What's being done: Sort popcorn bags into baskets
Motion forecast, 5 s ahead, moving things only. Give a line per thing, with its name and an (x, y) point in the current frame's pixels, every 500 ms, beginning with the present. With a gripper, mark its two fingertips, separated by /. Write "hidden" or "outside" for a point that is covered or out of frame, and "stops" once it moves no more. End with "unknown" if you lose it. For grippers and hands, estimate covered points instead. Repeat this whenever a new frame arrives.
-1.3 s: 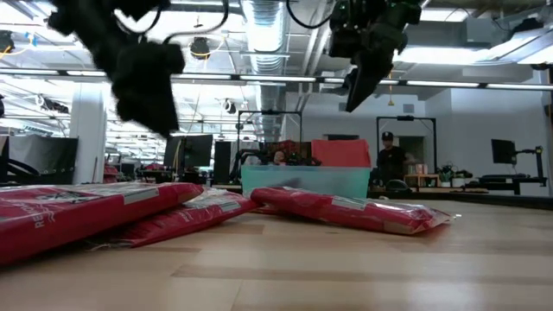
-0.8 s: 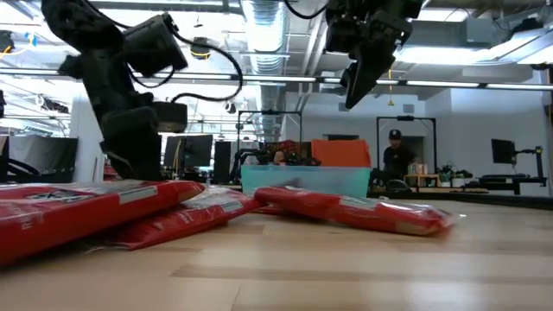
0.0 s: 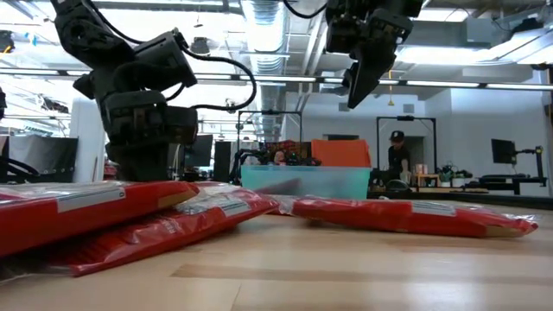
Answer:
red popcorn bag: (180, 195) (180, 184) (180, 173) (180, 162) (182, 168) (182, 169) (197, 164) (267, 136) (296, 134) (295, 149) (289, 166)
robot's left gripper: (140, 219)/(140, 219) (189, 142)/(189, 142) (189, 134)/(189, 134) (189, 135)/(189, 135) (188, 136)/(188, 136) (188, 136)/(188, 136) (191, 135)/(191, 135) (189, 104)/(193, 97) (177, 112)/(182, 101) stops
robot's right gripper: (356, 96)/(350, 106) (305, 61)/(303, 79) (254, 99)/(253, 120) (224, 133)/(226, 155) (230, 109)/(232, 127) (223, 150)/(224, 163) (225, 148)/(225, 149) (289, 104)/(289, 105) (314, 118)/(314, 118) (305, 128)/(305, 129) (286, 138)/(284, 137)

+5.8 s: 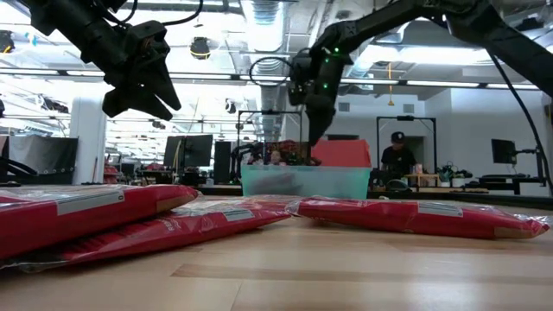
red popcorn bag: (261, 206) (261, 206) (261, 206) (277, 206) (288, 200) (275, 182) (275, 180) (275, 180) (275, 172) (273, 160) (271, 164)
red popcorn bag: (420, 218) (420, 218) (420, 218) (435, 218) (450, 220) (446, 223) stops
robot's left gripper: (174, 116)/(180, 107) (182, 136)/(189, 125) (213, 203)/(231, 185) (227, 231)/(241, 225) (241, 211)/(241, 211) (250, 153)/(250, 153) (250, 149)/(250, 149) (250, 149)/(250, 149) (234, 125)/(238, 120) (213, 95)/(220, 89) (206, 102)/(213, 96)
robot's right gripper: (310, 143)/(312, 145) (337, 96)/(337, 106) (409, 63)/(408, 73) (437, 70)/(438, 79) (408, 85)/(408, 94) (329, 116)/(331, 135) (276, 137)/(275, 159) (259, 157)/(258, 163) (274, 141)/(274, 143) (284, 130)/(285, 131) (273, 150)/(275, 152)

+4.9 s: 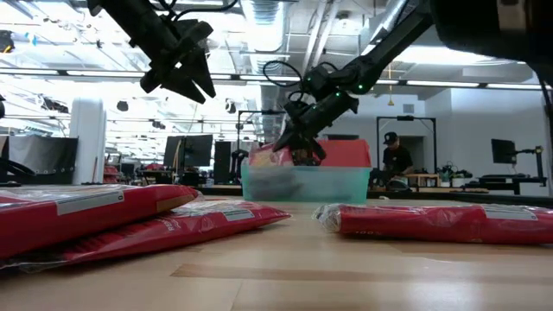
red popcorn bag: (271, 162) (271, 170) (271, 175) stops
red popcorn bag: (76, 213) (76, 213) (76, 213) (75, 217) (69, 233) (63, 249) (118, 189) (226, 128) (259, 84) (268, 39) (275, 9)
red popcorn bag: (157, 231) (157, 231) (157, 231) (161, 231) (181, 234) (200, 237) (228, 221) stops
robot's left gripper: (207, 100)/(215, 95) (207, 102)/(214, 96) (161, 117)/(166, 98) (95, 162)/(110, 134) (49, 243)/(75, 219) (19, 277)/(20, 277) (178, 145)/(178, 145) (244, 76)/(244, 76) (265, 32)/(265, 32) outside outside
robot's right gripper: (273, 149)/(274, 150) (276, 153)/(285, 162) (312, 109)/(321, 116) (344, 56)/(349, 65) (361, 45)/(365, 54) (368, 44)/(370, 53) (389, 22)/(388, 34) (368, 38)/(366, 55) (354, 69)/(353, 97) (319, 42)/(315, 58) (318, 11)/(314, 46)

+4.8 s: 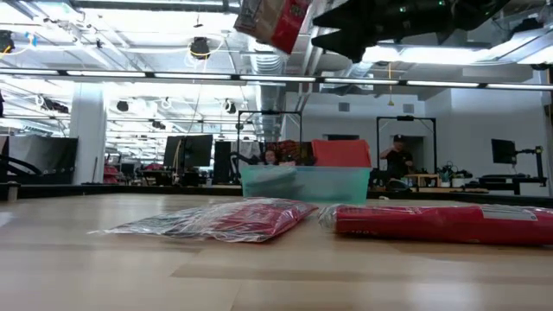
red popcorn bag: (273, 12) (278, 4) (278, 9) (279, 10) (291, 11) (295, 13) (297, 14) (299, 13) (307, 20) (320, 46) (343, 133)
robot's left gripper: outside outside outside outside outside outside outside outside outside outside (279, 16)/(289, 14)
robot's right gripper: (313, 22)/(312, 43) outside/(320, 36) outside/(324, 23) outside/(321, 19) outside/(319, 15) outside/(320, 9) outside/(321, 1) outside outside (326, 42)/(326, 43) (347, 133)/(347, 134)

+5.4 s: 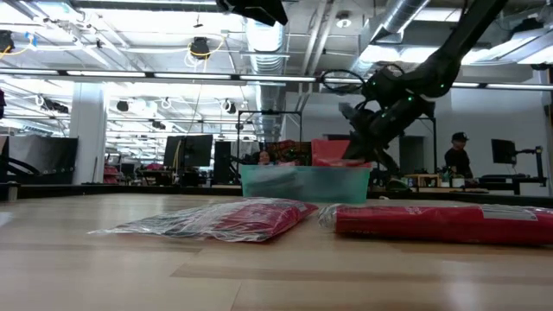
red popcorn bag: (337, 169) (332, 177) (329, 181) stops
red popcorn bag: (226, 220) (226, 220) (226, 220) (236, 221) (259, 223) (275, 215) (270, 203) (269, 200) (269, 200) (274, 200) (289, 200)
red popcorn bag: (444, 224) (444, 224) (444, 224) (448, 224) (456, 225) (473, 227) stops
robot's left gripper: (276, 22)/(285, 21) (269, 34)/(279, 32) (223, 126)/(239, 113) (203, 177)/(226, 160) (222, 228)/(254, 222) (246, 220)/(246, 220) (276, 79)/(276, 79) (263, 92)/(265, 91) (235, 158)/(253, 162) (240, 192)/(255, 191) (240, 214)/(242, 214)
robot's right gripper: (338, 164)/(340, 166) (333, 150)/(343, 160) (357, 114)/(368, 123) (362, 111)/(373, 121) (360, 111)/(371, 121) (361, 98)/(368, 115) (364, 45)/(368, 71) (370, 60)/(373, 83) stops

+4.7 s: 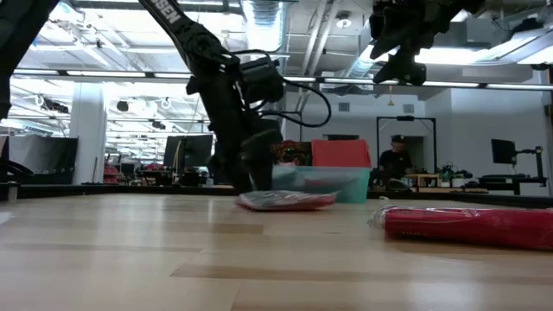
red popcorn bag: (286, 200) (291, 200) (292, 136) (287, 50) hidden hidden hidden hidden (309, 9) (327, 62) (344, 133)
robot's left gripper: (237, 208)/(251, 208) (242, 204)/(242, 204) (262, 130)/(262, 130) (256, 29)/(256, 29) outside outside outside outside outside outside outside
robot's right gripper: (369, 57)/(374, 82) (370, 57)/(375, 82) (360, 44)/(363, 70) (337, 20)/(336, 42) outside outside outside outside outside (352, 59)/(353, 59) (350, 133)/(351, 132)

